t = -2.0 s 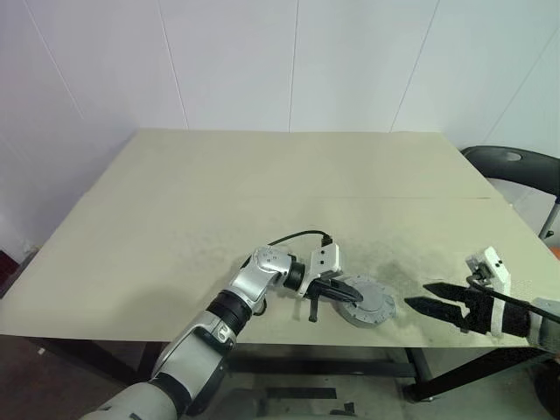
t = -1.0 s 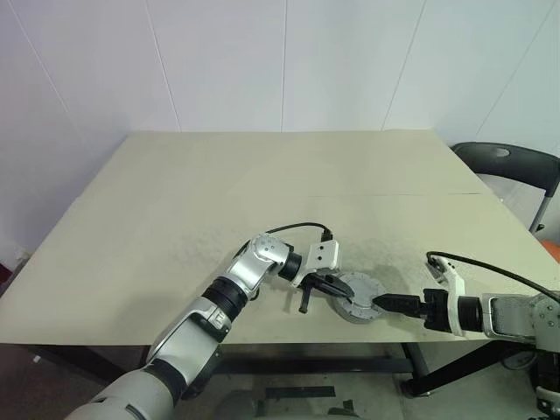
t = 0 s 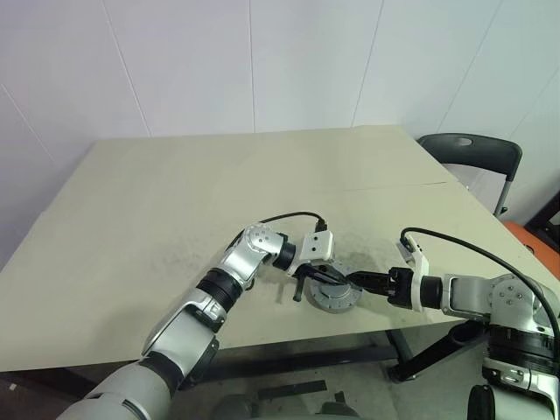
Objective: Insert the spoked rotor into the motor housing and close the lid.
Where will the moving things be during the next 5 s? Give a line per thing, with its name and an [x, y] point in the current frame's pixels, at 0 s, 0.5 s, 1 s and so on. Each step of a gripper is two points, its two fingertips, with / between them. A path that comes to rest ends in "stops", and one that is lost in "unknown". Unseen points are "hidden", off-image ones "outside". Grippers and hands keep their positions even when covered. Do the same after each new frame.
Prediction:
round grey motor housing with lid: [335, 286] [333, 283] [333, 283] [337, 282] [337, 280] [336, 279] [335, 278] [334, 278] [331, 277] [326, 274] [324, 270]
left gripper: [347, 281]/[342, 284] [346, 288]/[341, 291] [345, 290]/[340, 293] [303, 279]/[300, 281] [300, 276]/[297, 278] [317, 250]/[313, 252] [320, 271]/[317, 275] [320, 277]/[317, 282] [320, 277]/[316, 281] [319, 277]/[315, 281] [315, 277]/[312, 281]
right gripper: [346, 276]/[349, 279] [339, 246]/[342, 248] [341, 259]/[345, 262] [362, 289]/[365, 292] [364, 295]/[367, 297] [372, 298]/[376, 300] [369, 299]/[372, 301] [358, 288]/[363, 290] [346, 280]/[354, 287] [333, 267]/[343, 279] [337, 262]/[342, 272]

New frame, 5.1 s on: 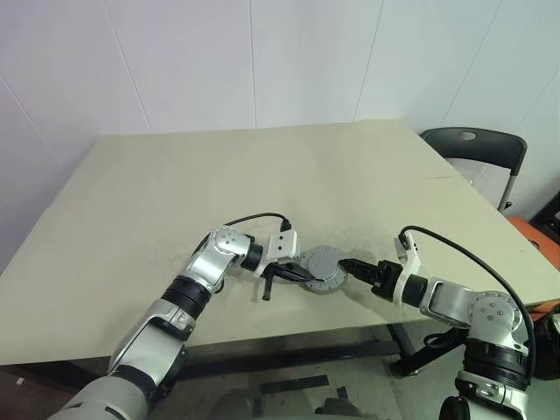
round grey motor housing with lid: [324, 270] [327, 264] [320, 252] [319, 238] [328, 224] [328, 217] [321, 223] [319, 225] [319, 225] [318, 226] [303, 212]
left gripper: [314, 277]/[311, 281] [318, 274]/[314, 277] [316, 238]/[312, 242] [306, 201]/[304, 205] [299, 196]/[299, 200] [298, 201]/[296, 208] [303, 206]/[295, 224] [308, 211]/[299, 231] [311, 215]/[303, 235] [313, 218]/[306, 238] [296, 206]/[292, 225]
right gripper: [339, 262]/[343, 270] [341, 255]/[346, 265] [335, 249]/[339, 258] [336, 234]/[338, 245] [346, 219]/[347, 231] [347, 211]/[348, 225] [339, 218]/[341, 232] [337, 219]/[339, 234] [337, 220]/[339, 234] [337, 220]/[339, 234] [324, 221]/[327, 232]

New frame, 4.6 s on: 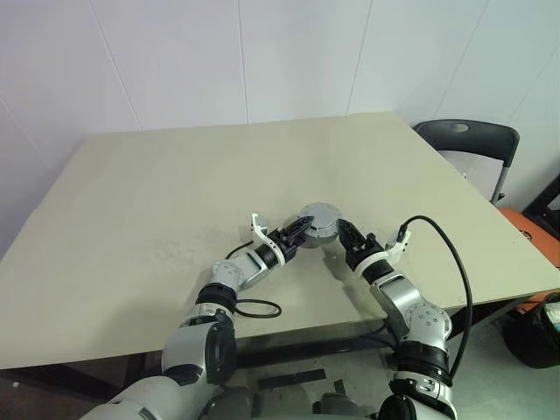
round grey motor housing with lid: [318, 224] [299, 209] [270, 194] [203, 201] [150, 207] [152, 211] [145, 220] [143, 220] [142, 220] stops
left gripper: [313, 216]/[306, 236] [292, 203]/[288, 222] [263, 189]/[263, 207] [197, 194]/[202, 210] [145, 198]/[154, 213] [150, 201]/[158, 216] [150, 206]/[158, 219] [190, 191]/[185, 199] [231, 177]/[212, 180] [256, 188]/[232, 183] [262, 203]/[237, 189]
right gripper: [337, 219]/[339, 233] [321, 222]/[324, 232] [310, 222]/[313, 230] [304, 226]/[308, 233] [299, 230]/[303, 236] [294, 233]/[298, 240] [291, 238]/[294, 243] [295, 237]/[299, 243] [300, 235]/[304, 242] [320, 217]/[343, 217] [315, 197]/[339, 192]

